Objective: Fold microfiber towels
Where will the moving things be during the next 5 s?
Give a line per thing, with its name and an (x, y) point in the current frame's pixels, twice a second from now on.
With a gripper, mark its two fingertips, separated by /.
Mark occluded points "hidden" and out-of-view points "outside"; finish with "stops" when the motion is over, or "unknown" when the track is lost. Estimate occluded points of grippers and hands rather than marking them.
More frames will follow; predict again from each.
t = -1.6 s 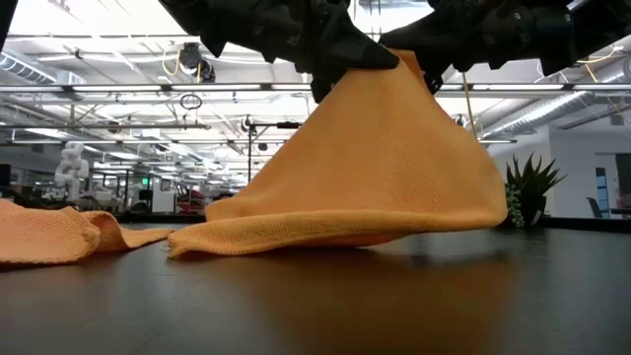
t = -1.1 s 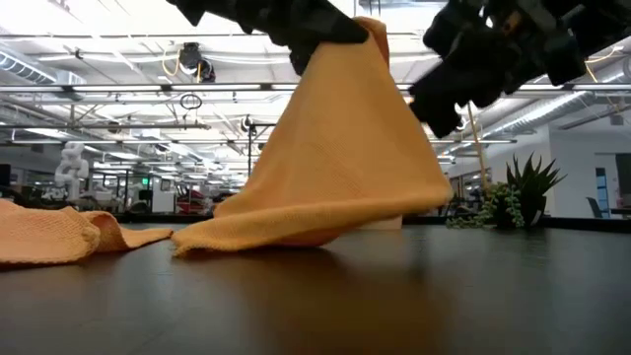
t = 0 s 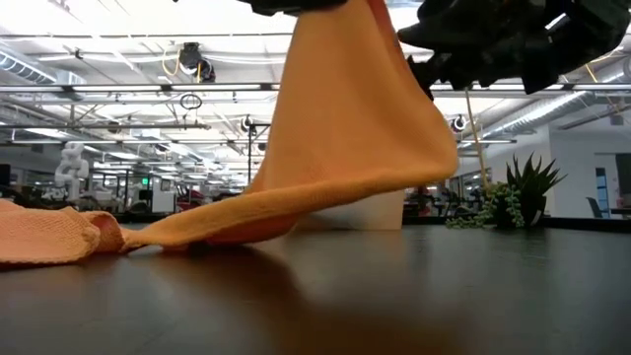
orange microfiber towel: (331, 137) (328, 127) (325, 116) (336, 103) (416, 75) (443, 94) (413, 125) (443, 118) (406, 150) (339, 196) (319, 204)
left gripper: (347, 1)/(343, 0) (344, 5)/(340, 2) (341, 10)/(337, 4) (339, 0)/(335, 0) outside outside (325, 0)/(320, 0) outside outside (303, 95)/(298, 90) (304, 132)/(300, 128)
right gripper: (396, 35)/(406, 61) (401, 53)/(414, 70) (406, 71)/(422, 79) (414, 69)/(420, 75) outside outside (537, 0)/(542, 0) outside outside (456, 74)/(461, 78) (427, 135)/(431, 139)

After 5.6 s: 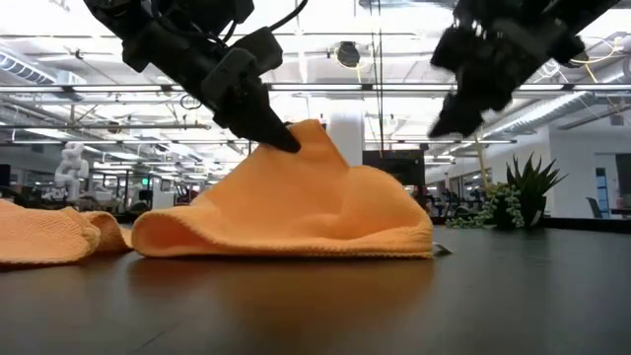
orange microfiber towel: (296, 208) (294, 206) (294, 205) (294, 201) (293, 186) (287, 185) (275, 171) (285, 171) (314, 170) (308, 181) (289, 205)
left gripper: (299, 150)/(297, 144) (302, 146)/(299, 140) (304, 143)/(301, 137) (305, 133)/(302, 128) (302, 102)/(300, 96) (302, 96)/(300, 91) (299, 75)/(296, 69) (293, 87)/(290, 82) (299, 98)/(295, 93) (295, 113)/(292, 108) (273, 135)/(272, 127)
right gripper: (428, 136)/(444, 133) (370, 134)/(404, 151) (378, 179)/(410, 199) (397, 174)/(407, 181) (380, 128)/(388, 143) (392, 158)/(394, 145) (386, 177)/(390, 166) (394, 122)/(399, 116) (421, 108)/(425, 104) (415, 121)/(419, 115) (414, 115)/(418, 108)

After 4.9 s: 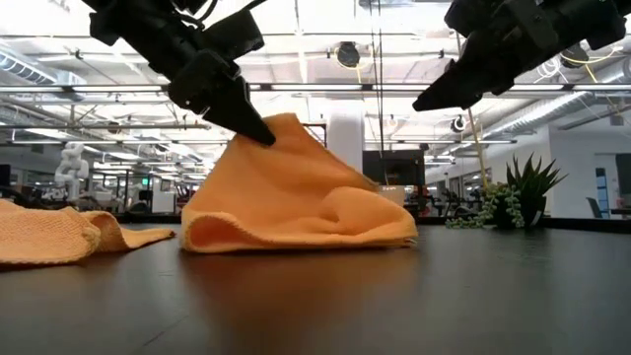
orange microfiber towel: (288, 202) (294, 215) (296, 218) (297, 218) (306, 190) (308, 183) (308, 182) (308, 181) (309, 184) (304, 177) (296, 165)
left gripper: (273, 143)/(271, 136) (271, 104)/(274, 90) (311, 89)/(317, 69) (330, 109)/(338, 88) (338, 92)/(345, 68) (348, 81)/(350, 59) (358, 73)/(355, 56) (369, 65)/(360, 52) (350, 76)/(341, 65) (329, 64)/(324, 56) (307, 41)/(306, 35)
right gripper: (413, 107)/(417, 100) (417, 146)/(422, 139) (401, 200)/(410, 201) (386, 196)/(399, 208) (361, 86)/(368, 93) (353, 57)/(358, 63) (350, 55)/(354, 61) (347, 52)/(350, 59) (343, 47)/(347, 58) (342, 45)/(345, 63) (346, 70)/(349, 87)

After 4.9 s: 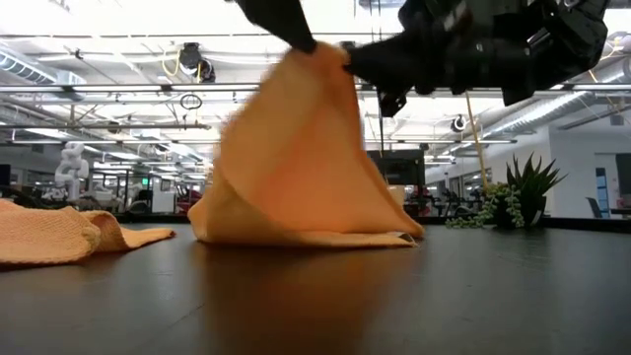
orange microfiber towel: (299, 169) (288, 155) (288, 158) (298, 153) (346, 130) (393, 108) (386, 143) (370, 209) (392, 233) (406, 217) (411, 200)
left gripper: (313, 50)/(311, 43) (291, 16)/(293, 9) (293, 23)/(295, 16) (293, 23)/(295, 16) outside outside outside outside (274, 140)/(276, 135) (293, 148)/(295, 143) (280, 123)/(284, 117)
right gripper: (342, 45)/(343, 68) (366, 155)/(376, 158) (401, 208)/(415, 220) (401, 216)/(415, 228) outside outside outside outside (483, 125)/(488, 129) (468, 133)/(473, 137) (539, 88)/(544, 94)

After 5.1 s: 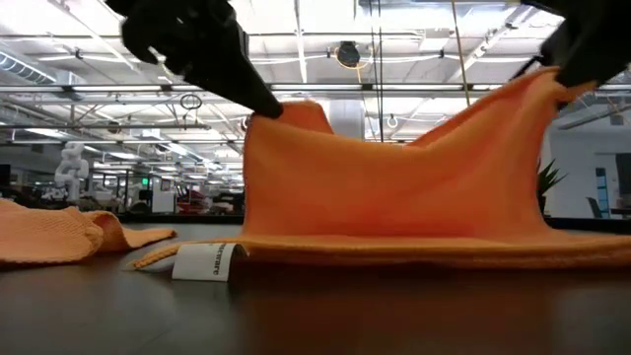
orange microfiber towel: (412, 196) (421, 208) (412, 221) (404, 227) (408, 228) (429, 226) (436, 225) stops
left gripper: (277, 117)/(281, 110) (274, 147)/(280, 139) (251, 171)/(262, 163) (247, 181)/(261, 170) (246, 210)/(266, 197) (303, 170)/(308, 163) (298, 199)/(308, 190) (300, 189)/(309, 180) (336, 138)/(346, 124) (375, 109)/(389, 90) (392, 75)/(417, 55)
right gripper: (556, 78)/(562, 84) (610, 100)/(611, 105) (629, 159)/(629, 164) (560, 206)/(571, 210) (498, 222)/(518, 227) (468, 223)/(477, 227) (458, 222)/(467, 226) (454, 222)/(462, 226) stops

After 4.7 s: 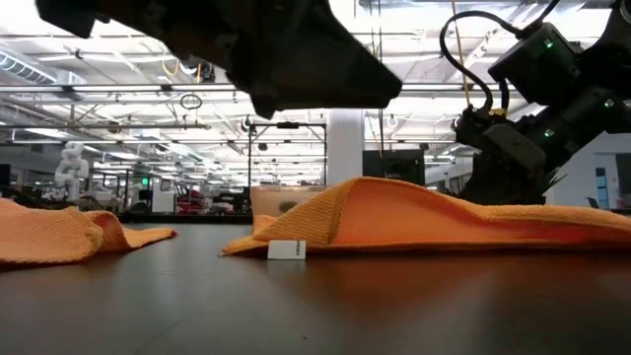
left gripper: (385, 106)/(401, 87) (396, 54)/(427, 35) (421, 123)/(429, 115) (393, 152)/(401, 143) (365, 181)/(374, 172) (322, 215)/(331, 205) (241, 257)/(248, 249) (258, 251)/(265, 239) (281, 208)/(294, 196) (303, 165)/(322, 153) (321, 131)/(345, 118)
right gripper: (452, 222)/(460, 226) (448, 221)/(456, 225) (436, 215)/(444, 220) stops

